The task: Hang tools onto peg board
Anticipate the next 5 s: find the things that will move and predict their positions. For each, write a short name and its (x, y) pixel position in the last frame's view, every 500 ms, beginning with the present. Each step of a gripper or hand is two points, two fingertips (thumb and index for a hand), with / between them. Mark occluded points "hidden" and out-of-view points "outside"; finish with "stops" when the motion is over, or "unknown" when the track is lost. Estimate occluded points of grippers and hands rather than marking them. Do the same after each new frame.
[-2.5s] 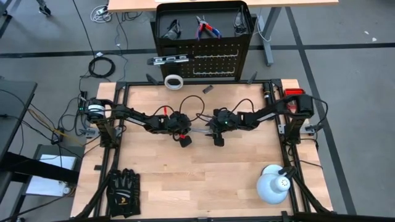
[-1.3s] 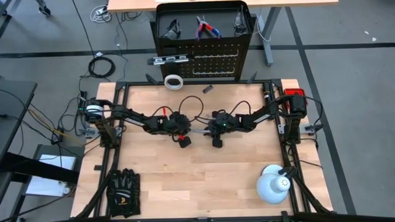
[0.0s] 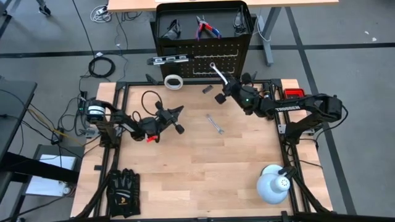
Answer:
large silver wrench: (220, 74) (229, 69) (231, 68) (232, 68) (227, 65) stops
robot's left gripper: (183, 106)/(183, 106) (185, 108)/(185, 108) (185, 108)/(185, 108) (185, 108)/(185, 108) (185, 109)/(185, 109) (185, 108)/(185, 108) (181, 106)/(181, 106) (172, 104)/(172, 104) stops
robot's right gripper: (221, 78)/(225, 75) (230, 73)/(234, 71) (233, 75)/(237, 74) (232, 75)/(237, 72) (226, 85)/(232, 81) (213, 102)/(218, 96) (196, 103)/(201, 98) (199, 92)/(204, 90) (204, 92)/(208, 89) (206, 97)/(206, 96) (208, 92)/(208, 91)

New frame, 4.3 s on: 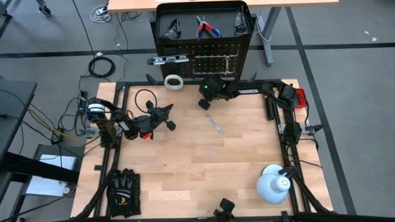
human hand: outside (227, 220)/(231, 211) (227, 214)/(229, 204) (226, 210)/(227, 200) (225, 208)/(227, 198) (225, 208)/(227, 199) outside outside outside outside outside
robot's right gripper: (205, 95)/(206, 93) (207, 93)/(207, 93) (208, 92)/(208, 92) (207, 91)/(207, 91) (207, 89)/(207, 89) (207, 90)/(207, 90) (195, 92)/(195, 92) (200, 94)/(200, 94) (206, 89)/(206, 89) stops

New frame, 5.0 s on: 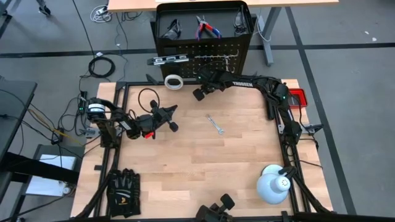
human hand: outside (220, 219)/(222, 209) (217, 213)/(218, 203) (215, 206)/(215, 197) (213, 208)/(212, 199) (208, 213)/(207, 204) (208, 215)/(206, 206) (213, 213)/(212, 203) (216, 210)/(215, 201) stops
robot's right gripper: (204, 90)/(204, 90) (200, 95)/(200, 95) (205, 91)/(204, 91) (207, 87)/(207, 87) (207, 85)/(207, 85) (203, 89)/(203, 89) (198, 93)/(198, 93) (197, 96)/(197, 96) (201, 94)/(201, 94) stops

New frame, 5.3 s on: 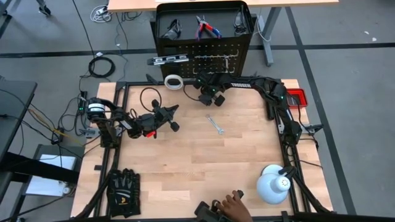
human hand: (218, 212)/(217, 204) (222, 218)/(223, 210) (225, 220)/(228, 212) (225, 221)/(229, 213) (225, 221)/(228, 213) (221, 219)/(224, 208) (218, 218)/(220, 206) (220, 218)/(223, 204) (220, 218)/(223, 204) (224, 215)/(226, 200) (232, 208)/(235, 191)
robot's right gripper: (204, 98)/(204, 98) (207, 104)/(207, 104) (212, 106)/(210, 102) (211, 110)/(208, 103) (211, 111)/(209, 106) (210, 101)/(208, 98) (199, 86)/(198, 82) (202, 75)/(202, 71) (198, 73)/(198, 69) (199, 58)/(199, 54) (207, 54)/(208, 47)

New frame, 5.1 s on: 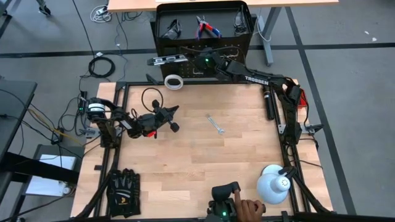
small silver wrench: (215, 124) (215, 124) (215, 124) (215, 124) hidden (215, 124) (215, 128) (212, 135) (210, 138) (207, 137) (205, 136)
human hand: (233, 207)/(236, 190) (228, 212)/(230, 196) outside outside outside outside outside outside outside outside outside
robot's left gripper: (178, 106)/(178, 106) (178, 106)/(178, 106) (178, 106)/(178, 106) (180, 108)/(180, 108) (181, 109)/(181, 109) (181, 109)/(181, 109) (194, 113)/(194, 113) (203, 122)/(203, 122) (203, 132)/(203, 132) (200, 131)/(200, 131) (195, 128)/(195, 128)
robot's right gripper: (207, 55)/(209, 47) (203, 59)/(204, 49) (198, 71)/(202, 62) (203, 99)/(207, 92) (214, 118)/(217, 113) (219, 129)/(222, 125) (217, 134)/(220, 129) (217, 145)/(216, 140) (218, 138)/(217, 133) (218, 138)/(218, 132) (210, 139)/(209, 133)

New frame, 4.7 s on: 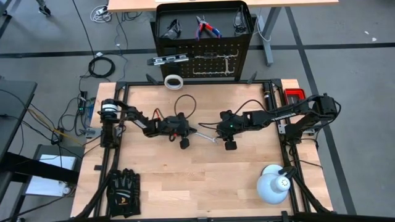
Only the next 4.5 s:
small silver wrench: (206, 136) (204, 135) (204, 135) (204, 135) (204, 135) (205, 135) (214, 117) (225, 87) (223, 77) (223, 72)
robot's left gripper: (197, 131)/(197, 131) (196, 130)/(196, 130) (196, 131)/(196, 131) (196, 131)/(196, 131) (196, 131)/(196, 131) (195, 131)/(195, 131) (186, 109)/(186, 109) stops
robot's right gripper: (217, 138)/(216, 132) (210, 139)/(210, 133) (211, 139)/(211, 133) (213, 142)/(214, 133) (212, 144)/(213, 135) (213, 141)/(214, 136) (218, 123)/(220, 118) (224, 97)/(229, 95) (223, 86)/(227, 83) (222, 81)/(227, 78)

